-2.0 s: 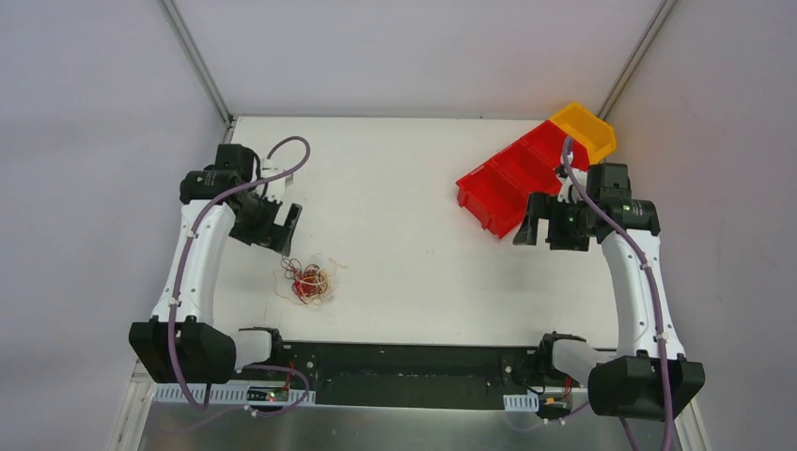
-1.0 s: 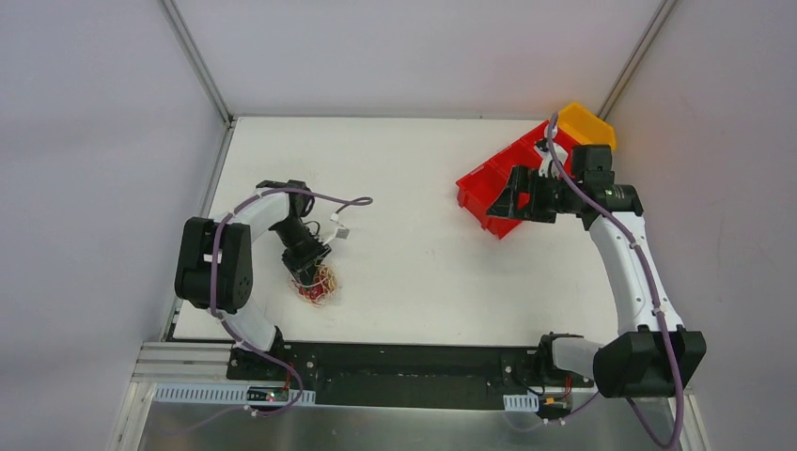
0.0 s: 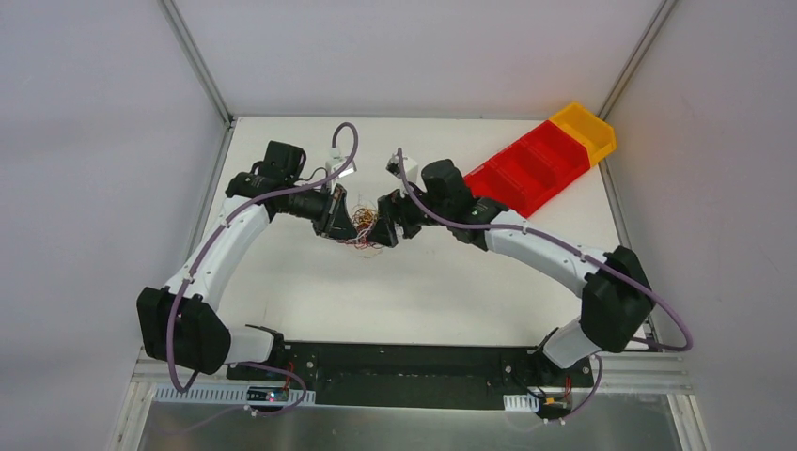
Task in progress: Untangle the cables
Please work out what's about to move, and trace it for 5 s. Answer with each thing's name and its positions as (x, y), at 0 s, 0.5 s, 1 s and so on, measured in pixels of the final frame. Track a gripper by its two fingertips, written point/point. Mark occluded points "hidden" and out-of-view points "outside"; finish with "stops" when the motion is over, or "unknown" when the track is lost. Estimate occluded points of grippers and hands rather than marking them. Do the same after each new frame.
red cable: (364, 229) (367, 222) (359, 201) (315, 153) (292, 132) (257, 55) (268, 115) hidden (289, 188) stops
white cable: (367, 230) (385, 217) (422, 243) (428, 258) (431, 265) (436, 277) (440, 279) (440, 279) (439, 278) (431, 262) (446, 259)
black cable: (365, 225) (378, 217) (419, 244) (427, 262) (430, 270) (431, 281) (433, 283) (435, 283) (433, 283) (424, 268) (436, 263)
red-brown cable: (366, 228) (377, 218) (420, 244) (428, 262) (431, 270) (433, 282) (437, 284) (438, 284) (437, 284) (427, 269) (439, 264)
yellow cable: (365, 221) (383, 209) (422, 239) (429, 259) (433, 265) (436, 279) (441, 282) (441, 282) (438, 279) (423, 262) (444, 264)
robot's left gripper: (362, 236)/(362, 237) (350, 222)/(351, 223) (296, 157)/(297, 157) (248, 92)/(249, 92) (224, 59)/(225, 58) outside (248, 101)/(263, 92) (335, 222)/(355, 225) (407, 253)/(422, 254) (422, 250)/(429, 248) (389, 202)/(389, 202)
robot's right gripper: (368, 237)/(385, 223) (397, 221)/(398, 220) (439, 249)/(440, 248) (446, 266)/(447, 266) (451, 276)/(454, 273) (451, 288)/(464, 277) (438, 270)/(459, 254) (438, 280)/(456, 266) (445, 279)/(446, 278) (437, 261)/(437, 260) (451, 256)/(451, 256)

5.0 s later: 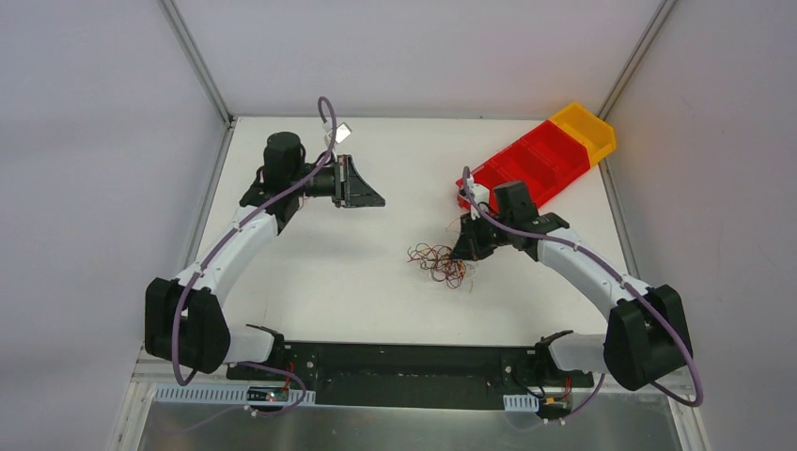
red cable: (289, 188) (289, 188) (289, 188) (289, 188) (289, 188) (289, 188) (289, 188) (288, 193) (299, 204) (313, 216) (320, 222)
white cable: (447, 259) (434, 256) (432, 259) (434, 261) (427, 242) (421, 239) stops
black cable: (437, 263) (421, 264) (423, 266) (441, 264) (439, 246) (435, 248) (300, 162) (337, 205) (357, 233) (367, 254) (368, 264)
red-brown cable: (440, 264) (422, 264) (417, 255) (401, 196) (379, 138) (377, 131) (293, 87) (316, 106) (333, 135) (346, 166) (347, 171)
yellow cable: (446, 264) (428, 262) (421, 252) (401, 194) (387, 152) (376, 138) (281, 80) (309, 106) (328, 134) (341, 162) (343, 166)
robot's left gripper: (385, 200)/(387, 200) (413, 238)/(419, 243) (420, 235)/(420, 235) (371, 123)/(371, 123) (319, 11)/(319, 12) outside outside outside (315, 109)/(315, 109) (333, 117)/(333, 118) (322, 96)/(323, 96)
robot's right gripper: (451, 256)/(451, 256) (434, 254)/(434, 254) (434, 251)/(437, 250) (453, 269)/(457, 267) (467, 290)/(472, 286) (482, 299)/(482, 299) (516, 304)/(516, 304) (483, 276)/(495, 263) (458, 260)/(474, 248) (404, 244)/(421, 227) (368, 272)/(379, 255)

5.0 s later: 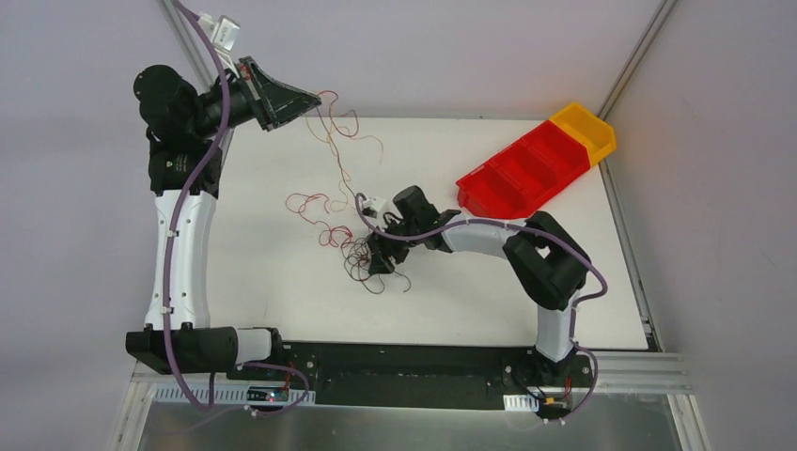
red cable: (320, 222) (322, 216) (325, 212) (330, 218) (338, 215) (329, 221) (310, 239) (282, 275) (289, 273) stops
black cable: (367, 264) (353, 217) (350, 167) (349, 146) (377, 172) (380, 186) (380, 192) (387, 185) stops
red-brown cable: (346, 169) (332, 145) (334, 114) (346, 94) (361, 146) (364, 167) (364, 168) (360, 171) (365, 174) stops
yellow cable: (342, 164) (330, 154) (338, 132) (351, 111) (373, 157) (374, 171) (375, 173) (378, 179) (388, 189) stops
robot's left gripper: (319, 94)/(319, 94) (292, 84)/(292, 85) (290, 62)/(291, 62) (310, 65)/(310, 65) (310, 151)/(330, 144) (349, 194)/(368, 204) (337, 234)/(338, 235) (287, 278)/(288, 279) (298, 228)/(312, 243) (346, 215)/(361, 228) (350, 207)/(369, 224)
robot's right gripper: (369, 271)/(378, 257) (361, 186)/(361, 186) (366, 110)/(366, 110) (370, 90)/(370, 90) (391, 166)/(391, 166) (394, 171)/(394, 171) (406, 172)/(406, 172) (413, 175)/(413, 175) (403, 205)/(425, 199) (420, 231)/(438, 226) (423, 222)/(423, 222)

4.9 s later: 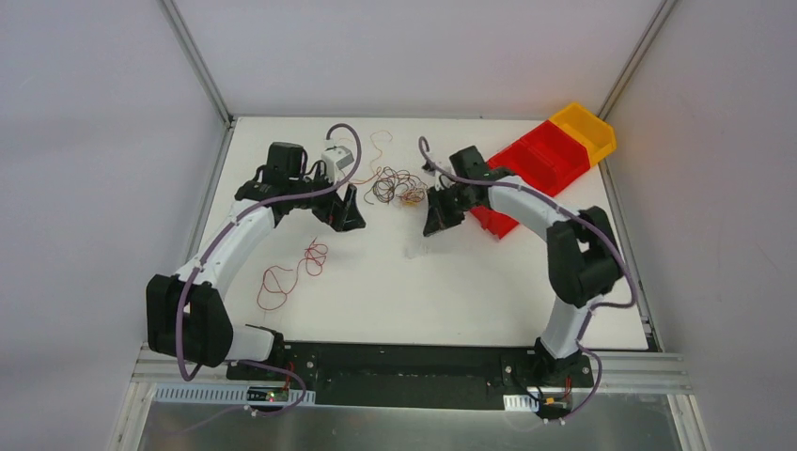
red cable: (294, 272) (294, 272) (294, 272) (294, 272) (294, 272) (294, 272) (294, 272) (294, 272) (294, 271) (299, 268) (353, 232)
white cable: (418, 244) (401, 217) (441, 198) (491, 167) (566, 99) (568, 104) (583, 118) (594, 133) hidden hidden hidden
robot's left gripper: (347, 206)/(366, 223) (373, 207)/(389, 223) (382, 206)/(383, 207) (372, 185)/(388, 197) (369, 167)/(391, 178) (352, 166)/(379, 171) (342, 169)/(368, 172) (337, 168)/(363, 172) (290, 217)/(312, 231) (315, 254)/(324, 272) (361, 227)/(362, 227)
robot's right gripper: (425, 233)/(425, 233) (407, 208)/(407, 208) (424, 198)/(424, 198) (508, 134)/(508, 134) (619, 47)/(619, 47) (614, 79)/(614, 79) (616, 84)/(616, 84) (584, 99)/(609, 108) (499, 126)/(524, 130) (476, 161)/(500, 163) (497, 151)/(520, 154)

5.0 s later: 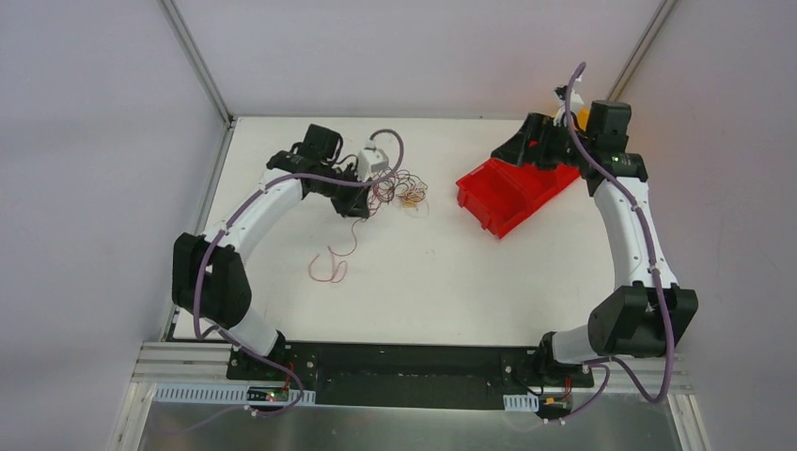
red cable: (357, 229) (407, 206) (423, 199) (503, 124) (592, 65) (606, 47) (586, 83) (564, 127) (553, 141) stops
robot's left gripper: (369, 215)/(370, 216) (407, 185)/(407, 186) (421, 183)/(421, 183) (404, 164)/(418, 188) (396, 166)/(413, 183) (382, 159)/(401, 170) (377, 157)/(396, 166) (371, 160)/(391, 167) (356, 167)/(381, 170) (373, 185)/(397, 189) (370, 191)/(395, 195)
robot's right gripper: (492, 154)/(515, 156) (422, 181)/(438, 173) (411, 163)/(416, 163) (498, 93)/(498, 93) outside (626, 9)/(626, 9) (596, 44)/(596, 44) (560, 119)/(560, 119) (545, 124)/(566, 131) (550, 114)/(571, 120) (523, 134)/(536, 138)

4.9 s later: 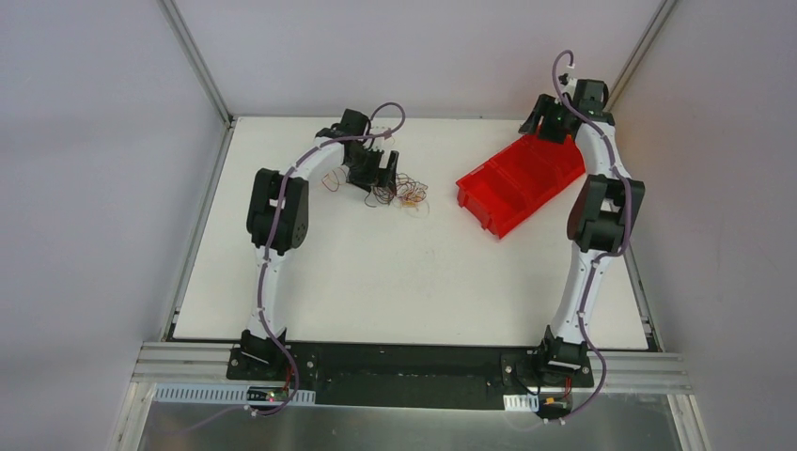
black cable: (387, 192) (387, 188) (387, 189) (386, 203) (384, 247) (384, 247) (386, 249) (371, 201) (346, 143) (293, 82) (269, 132)
red-brown cable: (370, 176) (370, 176) (370, 176) (377, 192) (389, 227) (389, 227) (392, 229) (385, 215) (379, 212) (375, 214) (373, 226)
yellow cable: (392, 192) (392, 192) (392, 192) (395, 200) (396, 228) (396, 228) (397, 228) (381, 210) (372, 206) (377, 209) (378, 224)
robot's left gripper: (370, 190)/(395, 194) (351, 196)/(377, 198) (352, 183)/(377, 187) (378, 199)/(390, 204) (357, 227)/(369, 231) (368, 216)/(384, 215) (382, 231)/(383, 231) (349, 148)/(349, 148) (291, 42)/(291, 42) outside (237, 65)/(238, 65)
robot's right gripper: (522, 131)/(538, 136) (552, 145)/(552, 145) (554, 154)/(562, 155) (547, 128)/(575, 133) (461, 179)/(480, 179) (400, 218)/(414, 218) (406, 228)/(411, 227) (428, 237)/(430, 237) (429, 244)/(429, 244) (429, 252)/(429, 252) (435, 250)/(436, 250)

